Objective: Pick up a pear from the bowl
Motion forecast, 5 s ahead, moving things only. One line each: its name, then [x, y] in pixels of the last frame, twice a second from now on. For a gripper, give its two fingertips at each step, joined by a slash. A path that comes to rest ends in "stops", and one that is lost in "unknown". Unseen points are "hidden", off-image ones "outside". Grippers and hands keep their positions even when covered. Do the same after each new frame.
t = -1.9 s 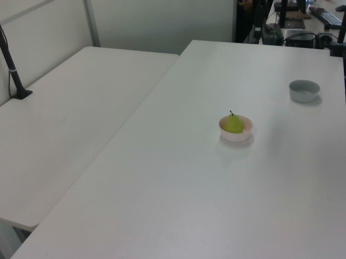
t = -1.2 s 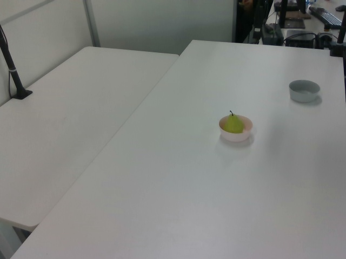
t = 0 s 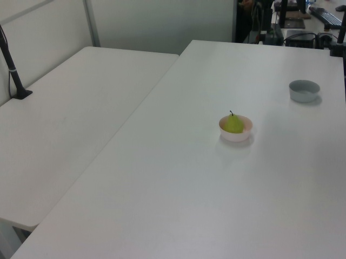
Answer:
green pear: [234, 125] [234, 125] [234, 125] [234, 125] [234, 125] [234, 125] [233, 125] [233, 125] [232, 108] [236, 75] [244, 53]
gripper: [255, 32]/[261, 41] [254, 43]/[259, 51] [249, 66]/[247, 76] [240, 94]/[237, 105] [239, 106]/[237, 119] [236, 113]/[234, 127] [235, 118]/[233, 129] [234, 118]/[233, 129] [234, 101]/[233, 111] [239, 65]/[236, 74] [247, 46]/[245, 54]

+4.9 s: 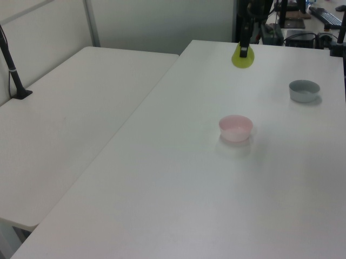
green pear: [243, 56] [251, 43] [242, 51] [234, 65] [232, 80] [233, 83] stops
gripper: [246, 48]/[243, 56] [253, 37]/[253, 44] [246, 42]/[245, 48] [237, 61]/[235, 68] [235, 74]/[233, 81] [235, 78]/[233, 86] [236, 72]/[233, 83] [239, 51]/[236, 61] [262, 25]/[260, 33] [269, 20]/[264, 28] [261, 25]/[256, 34]

